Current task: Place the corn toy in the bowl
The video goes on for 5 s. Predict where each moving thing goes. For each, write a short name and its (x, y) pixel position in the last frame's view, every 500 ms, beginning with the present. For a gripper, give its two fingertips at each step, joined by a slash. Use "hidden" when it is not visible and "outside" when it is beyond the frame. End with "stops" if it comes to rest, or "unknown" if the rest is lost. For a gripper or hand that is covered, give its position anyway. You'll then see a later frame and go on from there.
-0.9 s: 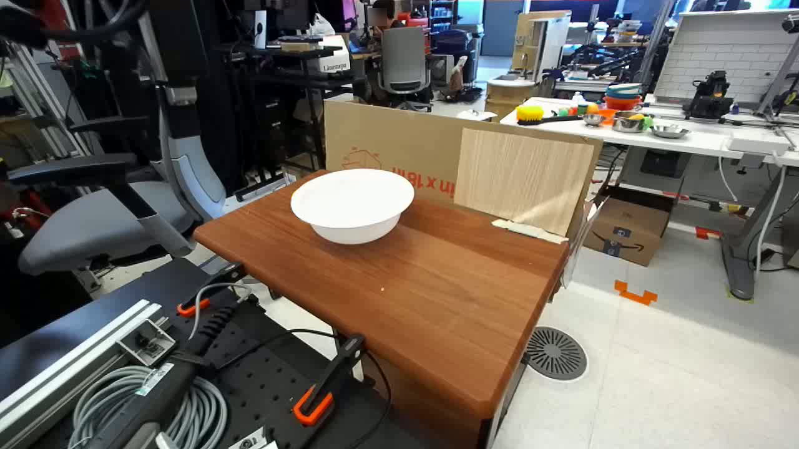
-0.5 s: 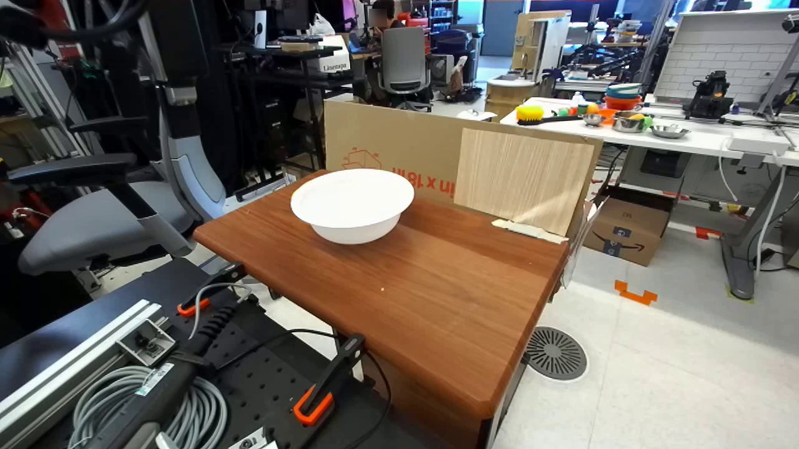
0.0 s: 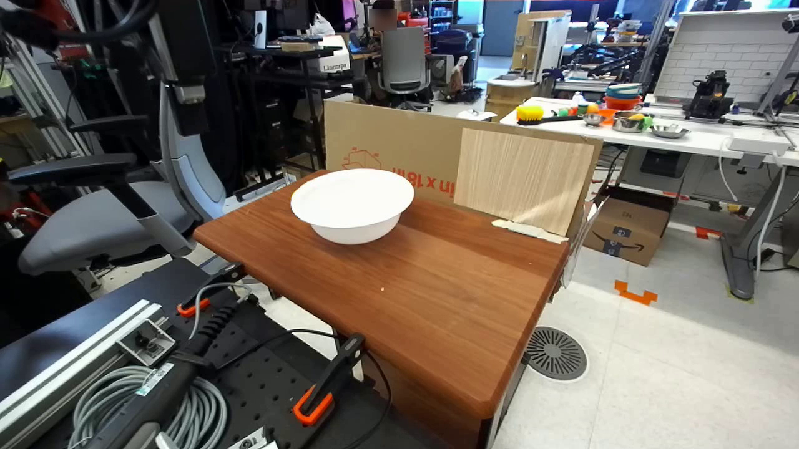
yellow corn toy: hidden hidden hidden hidden hidden hidden hidden hidden (309, 193) (308, 191) (305, 169)
gripper: (193, 131)/(147, 114) (267, 131)/(222, 116) (309, 139)/(274, 127) (315, 133)/(285, 124) (319, 165)/(292, 154) (327, 178)/(301, 167) (321, 179)/(296, 168) (321, 191)/(298, 179) (317, 195)/(304, 187) (315, 196)/(309, 192) (312, 179)/(305, 174)

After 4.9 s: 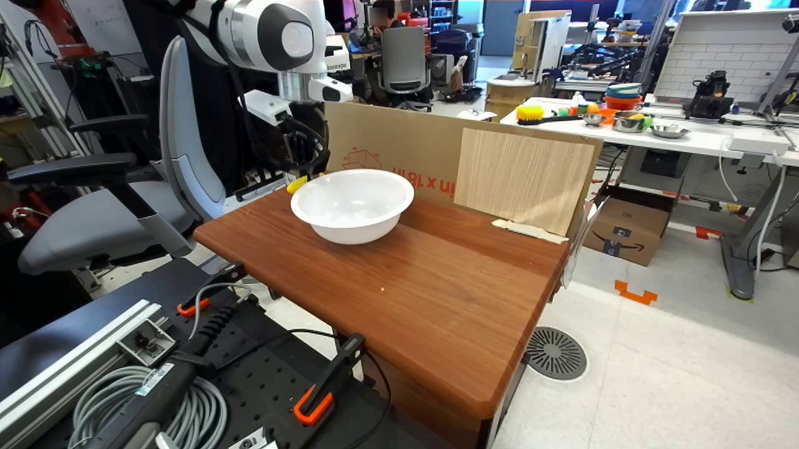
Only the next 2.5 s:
yellow corn toy: (305, 182) (306, 133) (328, 115) (345, 139) (352, 172) (362, 206)
gripper: (313, 188)/(307, 184) (310, 141)/(303, 137) (336, 106)/(329, 101) (357, 154)/(351, 147) (354, 162)/(344, 152) (354, 168)/(335, 147)

